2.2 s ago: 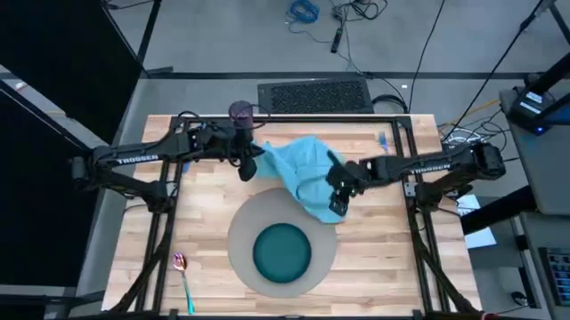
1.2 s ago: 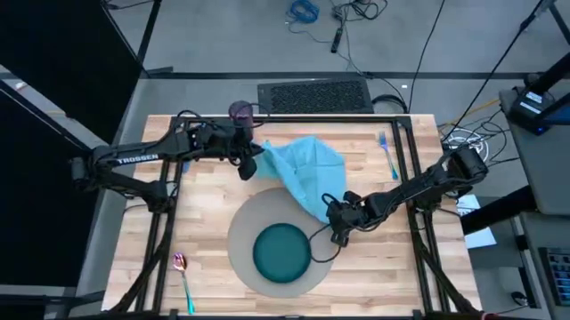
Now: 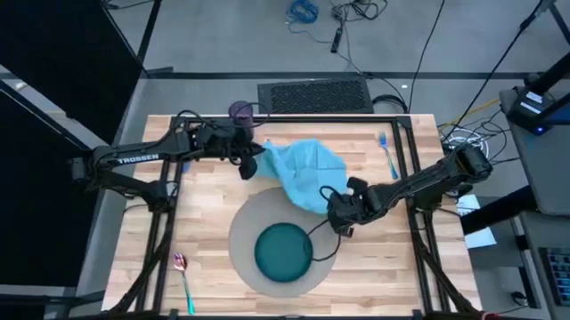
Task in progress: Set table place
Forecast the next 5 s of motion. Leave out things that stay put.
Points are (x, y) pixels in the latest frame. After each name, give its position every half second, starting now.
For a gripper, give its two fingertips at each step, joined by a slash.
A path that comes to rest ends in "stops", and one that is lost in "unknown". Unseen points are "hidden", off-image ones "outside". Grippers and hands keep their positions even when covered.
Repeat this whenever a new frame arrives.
light blue cloth napkin: (306, 172) (300, 157) (300, 126) (306, 110) (313, 126) (316, 155) (314, 168) (310, 169) (304, 173) (294, 186) (290, 193)
left gripper: (265, 150)/(265, 148) (270, 132)/(269, 130) (257, 92)/(256, 90) (258, 80)/(257, 78) (269, 110)/(268, 107) (275, 152)/(274, 149) (269, 168)/(269, 166) (262, 165)/(261, 162) (253, 163)/(252, 160) (243, 167)/(242, 164) (236, 172)/(234, 169)
right gripper: (329, 213)/(329, 210) (340, 170)/(340, 166) (362, 106)/(362, 102) (364, 86)/(364, 83) (361, 110)/(361, 107) (359, 147)/(359, 144) (360, 162)/(360, 157) (356, 166)/(356, 159) (350, 175)/(350, 166) (337, 204)/(337, 194) (333, 222)/(332, 214)

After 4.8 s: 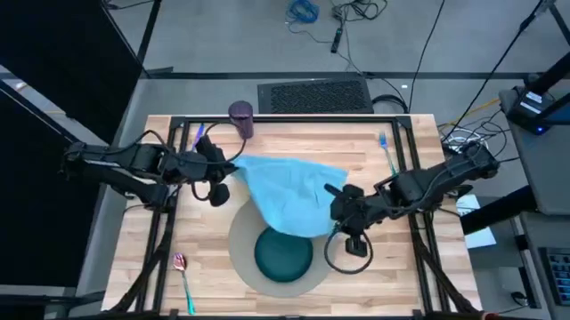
light blue cloth napkin: (291, 193) (289, 193) (285, 186) stops
left gripper: (239, 169)/(238, 166) (232, 178)/(229, 174) (226, 171)/(224, 167) (224, 174)/(223, 171) (226, 179)/(224, 175) (228, 180)/(226, 171) (230, 181)/(228, 170) (231, 183)/(230, 171) (233, 182)/(232, 171) (234, 180)/(234, 169) (232, 176)/(232, 165)
right gripper: (333, 221)/(332, 212) (332, 222)/(331, 219) (328, 196)/(328, 192) (324, 172)/(324, 169) (322, 168)/(322, 164) (323, 170)/(322, 163) (324, 170)/(323, 161) (324, 170)/(323, 160) stops

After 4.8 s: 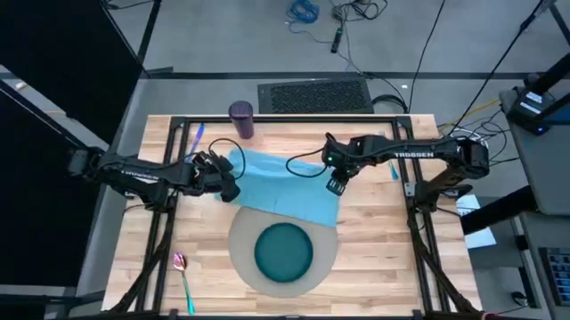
left gripper: (232, 177)/(232, 166) (232, 174)/(232, 163) (240, 192)/(240, 182) (259, 195)/(257, 184) (260, 197)/(259, 187) (261, 198)/(260, 188) (261, 191)/(260, 183) stops
right gripper: (324, 165)/(323, 156) (324, 165)/(323, 156) (320, 189)/(319, 180) (320, 180)/(320, 171) (322, 177)/(322, 168) (323, 180)/(322, 171) (319, 197)/(318, 188) (319, 192)/(318, 185) (323, 183)/(323, 175) stops

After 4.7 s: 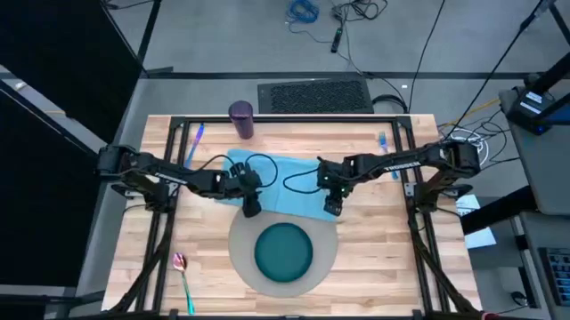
light blue cloth napkin: (281, 183) (283, 181) (285, 179) (294, 174) (304, 169) (304, 169) (316, 176) (325, 177) (328, 177) (328, 177) (316, 173)
right gripper: (319, 188)/(319, 179) (323, 178)/(322, 170) (327, 169)/(326, 162) (321, 161)/(320, 154) (314, 153)/(314, 146) (305, 164)/(305, 157) (309, 173)/(309, 168) (316, 173)/(316, 167) (323, 170)/(322, 163) (331, 165)/(330, 159) (333, 154)/(333, 148)

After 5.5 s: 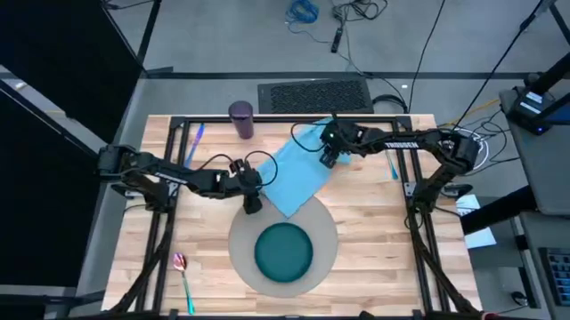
light blue cloth napkin: (304, 166) (302, 166) (304, 166) (306, 165) (307, 165) (308, 164) (312, 165) (315, 166) stops
right gripper: (322, 140)/(322, 135) (321, 148)/(322, 140) (327, 147)/(328, 139) (333, 146)/(334, 137) (334, 144)/(335, 137) (330, 142)/(331, 136) (331, 143)/(332, 136) (332, 144)/(333, 136) (329, 151)/(329, 142) (318, 167)/(318, 159) (308, 184)/(308, 175)

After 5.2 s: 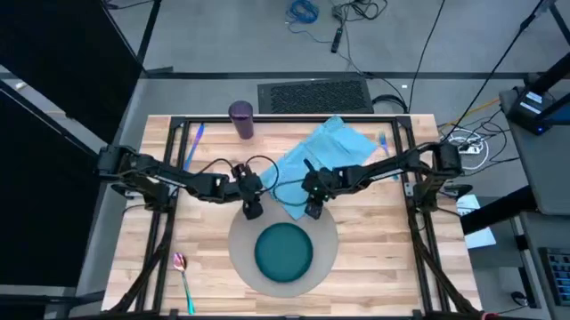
light blue cloth napkin: (318, 166) (318, 166) (318, 166) (318, 167) (322, 166) (335, 173) (347, 186) (349, 189) stops
left gripper: (265, 192)/(263, 187) (265, 192)/(263, 187) (265, 192)/(263, 187) (265, 192)/(263, 187) (265, 193)/(263, 188) (265, 193)/(263, 188) (267, 195)/(265, 189) (276, 205)/(275, 195) (277, 205)/(276, 195) (282, 208)/(281, 198) (290, 212)/(289, 203)
right gripper: (304, 190)/(304, 181) (303, 195)/(304, 186) (303, 198)/(304, 189) (303, 195)/(303, 190) (311, 192)/(311, 187) (329, 197)/(328, 193) (337, 209)/(336, 204) (342, 212)/(341, 206) (344, 218)/(344, 209) (330, 234)/(329, 224) (331, 244)/(330, 233)

